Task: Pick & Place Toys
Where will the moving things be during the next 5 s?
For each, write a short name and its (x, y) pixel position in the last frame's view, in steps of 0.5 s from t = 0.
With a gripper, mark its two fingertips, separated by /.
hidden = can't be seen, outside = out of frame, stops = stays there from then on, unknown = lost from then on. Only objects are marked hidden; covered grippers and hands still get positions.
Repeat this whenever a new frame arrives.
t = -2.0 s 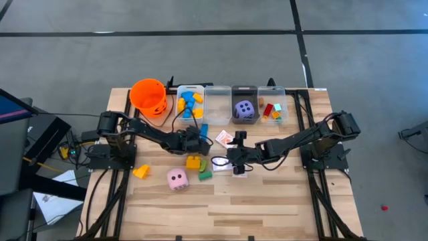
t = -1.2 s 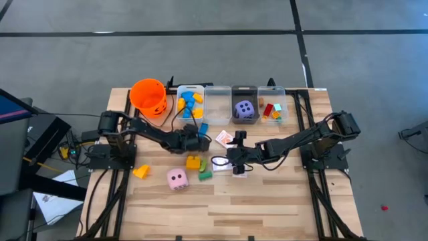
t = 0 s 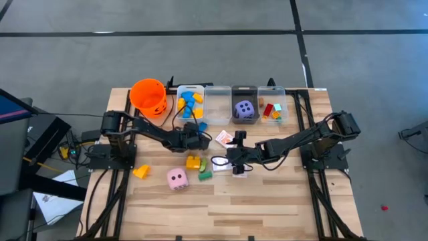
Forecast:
blue rectangular block: (201, 130) (207, 141) (207, 143) (210, 148) (214, 153) (215, 153) (218, 151) (231, 137) (259, 113) (274, 104) (276, 106)
robot's left gripper: (194, 135)/(200, 137) (201, 141)/(205, 144) (201, 143)/(203, 148) (205, 151)/(207, 154) (209, 154)/(210, 158) (210, 154)/(211, 158) (208, 153)/(210, 159) (206, 135)/(209, 145) (202, 121)/(208, 130) (201, 118)/(208, 126) (203, 122)/(209, 132)
robot's right gripper: (225, 155)/(226, 144) (223, 155)/(224, 144) (215, 158)/(215, 147) (213, 156)/(213, 145) (214, 155)/(213, 144) (213, 153)/(213, 147) (217, 149)/(217, 147) (234, 135)/(235, 133) (274, 109)/(276, 107) (276, 104)/(283, 100) (249, 135)/(254, 123)

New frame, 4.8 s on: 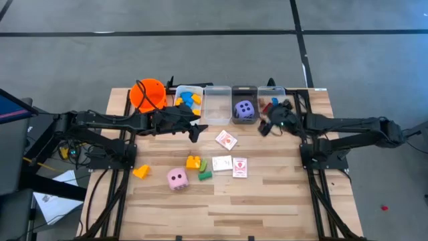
pink patterned card box: (240, 167) (240, 167) (240, 167) (238, 167) (238, 159) (240, 147) (243, 144) stops
robot's left gripper: (201, 118)/(208, 126) (205, 132)/(209, 144) (221, 153)/(224, 163) (220, 156)/(223, 164) (220, 155)/(223, 162) (220, 155)/(222, 162) (219, 155)/(221, 162) (218, 156)/(220, 163) (217, 157)/(219, 164) (217, 157)/(219, 164) (214, 153)/(216, 160)
robot's right gripper: (258, 116)/(267, 107) (249, 161)/(249, 148) (247, 168)/(247, 155) (238, 171)/(238, 159) (237, 167)/(239, 155) (243, 142)/(248, 132) (240, 156)/(242, 144) (229, 173)/(230, 160) (227, 168)/(229, 157) stops

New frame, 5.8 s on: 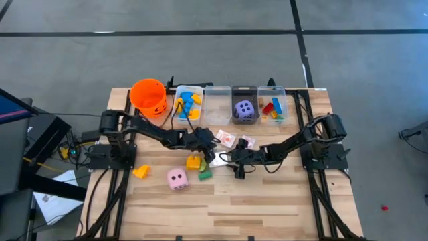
white and purple card box: (219, 159) (219, 160) (220, 162) (220, 161) (221, 157) (222, 155) (224, 152) stops
robot's left gripper: (216, 146)/(216, 146) (218, 154)/(218, 154) (219, 155)/(220, 155) (224, 156)/(224, 156) (228, 162)/(228, 162) (228, 158)/(228, 158) (225, 159)/(225, 159) (220, 150)/(220, 150) (219, 154)/(219, 154) stops
robot's right gripper: (226, 165)/(228, 153) (226, 165)/(227, 153) (227, 166)/(227, 154) (226, 164)/(226, 152) (223, 163)/(224, 151) (224, 166)/(224, 154) (225, 156)/(228, 144) (225, 158)/(227, 147) (225, 158)/(228, 146) (225, 156)/(228, 144) (226, 155)/(230, 140)

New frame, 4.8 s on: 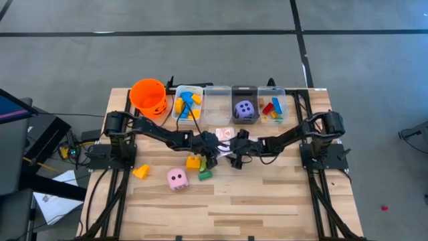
robot's right gripper: (225, 155)/(229, 140) (226, 161)/(229, 145) (228, 174)/(228, 157) (229, 179)/(228, 163) (229, 173)/(230, 158) (228, 164)/(232, 149) (228, 160)/(233, 145) (225, 161)/(229, 146) stops

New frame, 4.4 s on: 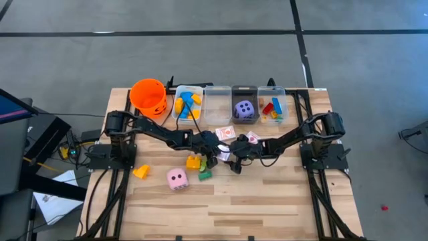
white and purple card box: (221, 152) (222, 152) (222, 153) (222, 152) (223, 148) (225, 135) (221, 119) (217, 107) (215, 110) stops
robot's left gripper: (220, 154)/(220, 154) (221, 153)/(221, 153) (222, 152)/(222, 153) (222, 152)/(222, 152) (215, 143)/(215, 143) (207, 122)/(207, 122) (199, 125)/(199, 125) (199, 125)/(199, 125) (199, 124)/(200, 124) (205, 136)/(205, 136) (211, 141)/(212, 144)
robot's right gripper: (224, 161)/(228, 147) (224, 162)/(228, 148) (223, 162)/(228, 147) (219, 160)/(224, 148) (223, 160)/(227, 149) (224, 139)/(229, 128) (223, 119)/(229, 110) (212, 110)/(220, 101) (209, 107)/(219, 96) (219, 147)/(222, 130) (226, 157)/(229, 140)

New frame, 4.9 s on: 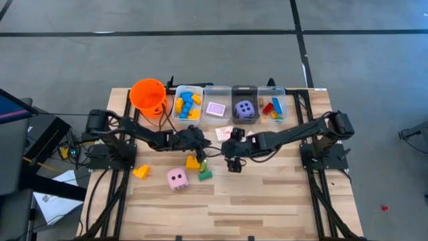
red and white card box: (225, 133) (225, 133) (225, 133) (225, 135) (223, 138) (212, 145) (207, 148) stops
robot's left gripper: (210, 142)/(211, 143) (214, 137)/(215, 140) (224, 138)/(224, 138) (225, 136)/(225, 136) (217, 146)/(217, 146) (210, 149)/(210, 149) (199, 148)/(199, 148) (203, 143)/(203, 143) (206, 141)/(206, 141) stops
robot's right gripper: (225, 158)/(227, 141) (230, 153)/(234, 137) (233, 151)/(237, 135) (233, 150)/(238, 134) (233, 150)/(238, 133) (230, 150)/(234, 133) (223, 151)/(227, 134) (243, 147)/(250, 131) (237, 151)/(243, 135) (221, 159)/(223, 144) (217, 155)/(220, 140)

